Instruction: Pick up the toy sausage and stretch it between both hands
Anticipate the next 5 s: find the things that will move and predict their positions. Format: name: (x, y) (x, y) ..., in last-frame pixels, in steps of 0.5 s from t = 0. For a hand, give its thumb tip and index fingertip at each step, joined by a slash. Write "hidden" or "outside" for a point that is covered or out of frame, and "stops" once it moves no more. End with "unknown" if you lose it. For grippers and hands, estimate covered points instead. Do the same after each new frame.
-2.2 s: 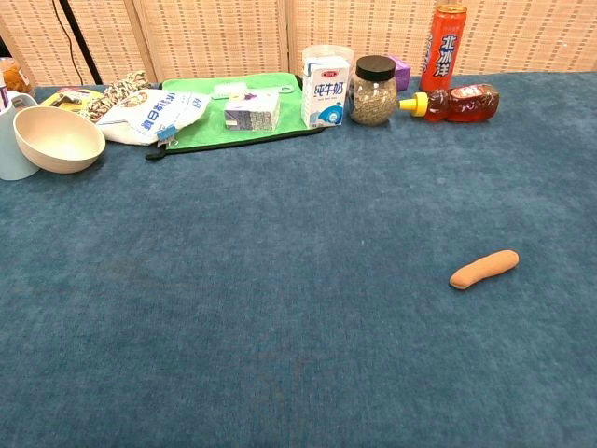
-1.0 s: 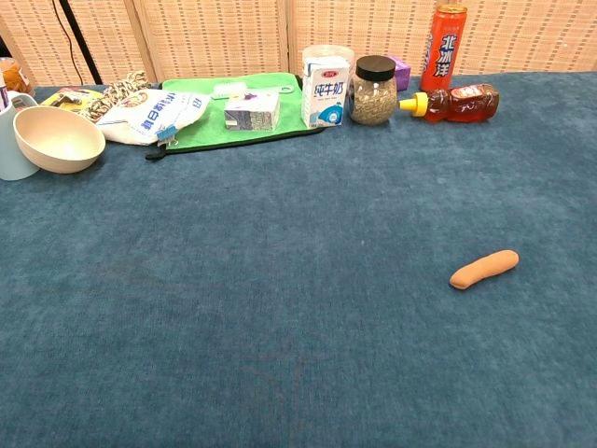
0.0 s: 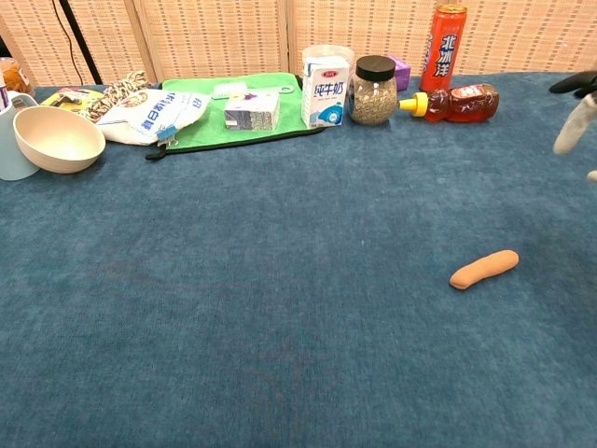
orange toy sausage: (484, 269) (484, 269) (484, 269) (484, 269) (484, 269) (483, 268) (481, 268) (476, 247) (476, 223) (459, 198) (429, 177)
left robot hand: outside outside outside outside outside outside outside outside outside (64, 145)/(114, 92) (179, 156)/(230, 107)
right robot hand: (589, 175)/(559, 152) (529, 213)/(501, 192) (506, 245)/(480, 228) (507, 258)/(482, 241) (517, 264)/(493, 247) (522, 271)/(499, 252) (513, 271)/(501, 258) (510, 251)/(499, 239) (510, 232)/(500, 217) (493, 211)/(485, 195) (462, 194)/(455, 177)

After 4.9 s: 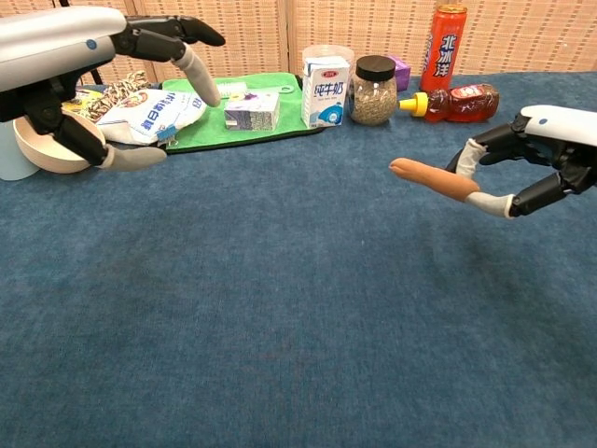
orange toy sausage: (436, 179) (400, 166) (365, 169) (345, 174) (342, 178) (343, 180) (342, 181) (343, 180) (348, 173) (349, 169) (350, 162)
left robot hand: (164, 154)/(215, 104) (241, 162)/(286, 119) (267, 173)/(311, 133) (290, 183)/(325, 152) (305, 184)/(338, 154) (308, 190)/(337, 163) (312, 189)/(338, 162) (317, 190)/(333, 167) (319, 178)/(332, 161) (317, 174)/(330, 159) (314, 165)/(326, 152)
right robot hand: (468, 197)/(462, 179) (435, 184)/(428, 166) (399, 186)/(394, 169) (381, 189)/(376, 173) (379, 191)/(373, 175) (380, 192)/(374, 177) (379, 192)/(373, 178) (382, 190)/(375, 176) (389, 182)/(383, 169) (392, 175)/(386, 164) (398, 167)/(393, 158)

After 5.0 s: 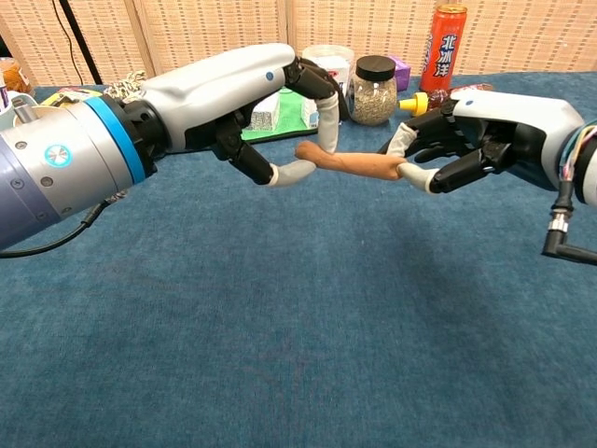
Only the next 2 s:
orange toy sausage: (350, 162) (346, 145) (319, 122) (262, 101) (149, 63)
left robot hand: (314, 165)/(326, 152) (294, 138)/(306, 128) (253, 96)/(267, 91) (191, 63)/(204, 58) (94, 35)/(107, 28)
right robot hand: (398, 167)/(393, 158) (420, 161)/(409, 155) (444, 170)/(433, 168) (477, 175)/(465, 175) (506, 184)/(492, 183)

